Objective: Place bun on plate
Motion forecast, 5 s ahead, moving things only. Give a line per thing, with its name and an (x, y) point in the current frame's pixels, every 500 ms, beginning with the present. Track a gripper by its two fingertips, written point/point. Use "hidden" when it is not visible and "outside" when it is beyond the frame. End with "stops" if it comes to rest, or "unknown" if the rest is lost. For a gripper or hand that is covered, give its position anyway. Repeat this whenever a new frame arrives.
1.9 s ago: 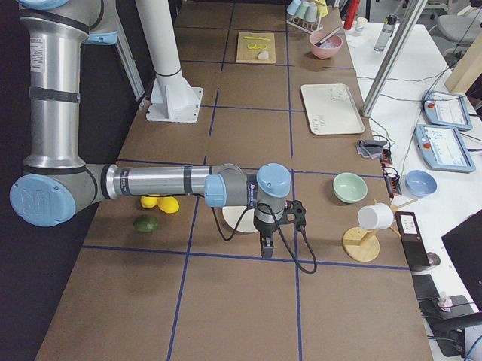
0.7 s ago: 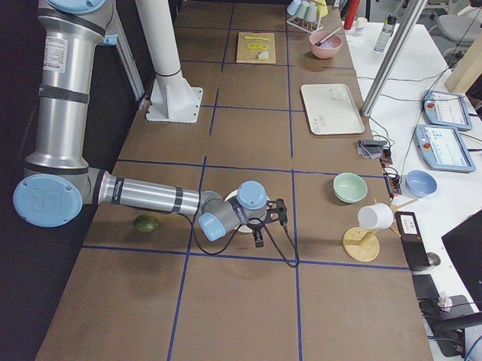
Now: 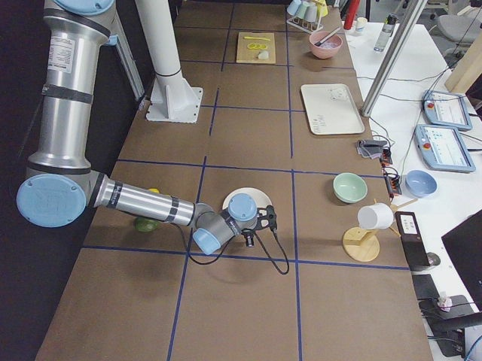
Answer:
cream round plate: (247, 207) (252, 183) (258, 159) (263, 129) (264, 107) (259, 105) stops
robot's right gripper: (248, 227)/(250, 241) (249, 230)/(249, 232) (260, 196)/(260, 197) (270, 142)/(270, 143) (262, 117)/(262, 118) (256, 116)/(256, 117) (259, 111)/(258, 119) (276, 120)/(276, 134) (291, 151)/(296, 167) (279, 206)/(289, 227) (251, 237)/(255, 264)

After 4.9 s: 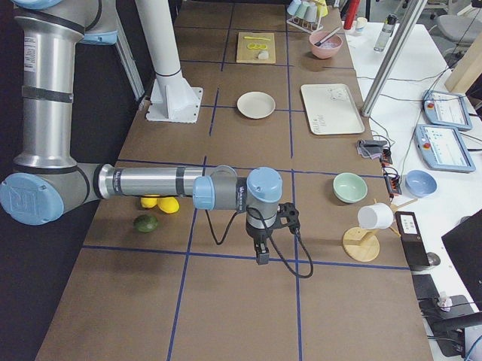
small white bun: (264, 55) (264, 55) (264, 55) (264, 55) (264, 55) (264, 55) (264, 56) (263, 64) (259, 80) (253, 98) (251, 106)
robot's left gripper: outside (273, 4)/(269, 8) (269, 25)/(268, 31) (266, 43)/(265, 50) (262, 52)/(262, 59) (262, 54)/(261, 60) (262, 57)/(262, 59) (263, 64)/(263, 65) (256, 93)/(256, 95) (250, 105)/(251, 108) (249, 103)/(251, 110)
robot's right gripper: (255, 234)/(261, 260) (249, 238)/(252, 264) stops

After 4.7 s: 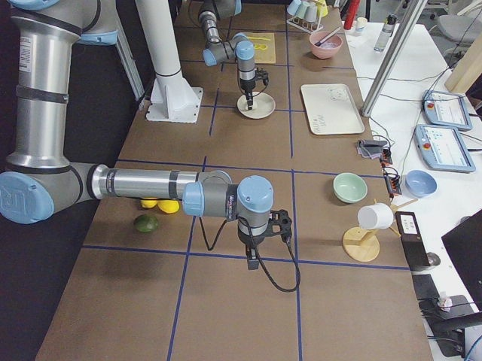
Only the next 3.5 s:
robot's left gripper: (249, 106)/(250, 110) (253, 95)/(254, 105) (265, 57)/(262, 66) (281, 9)/(276, 17) outside outside stops

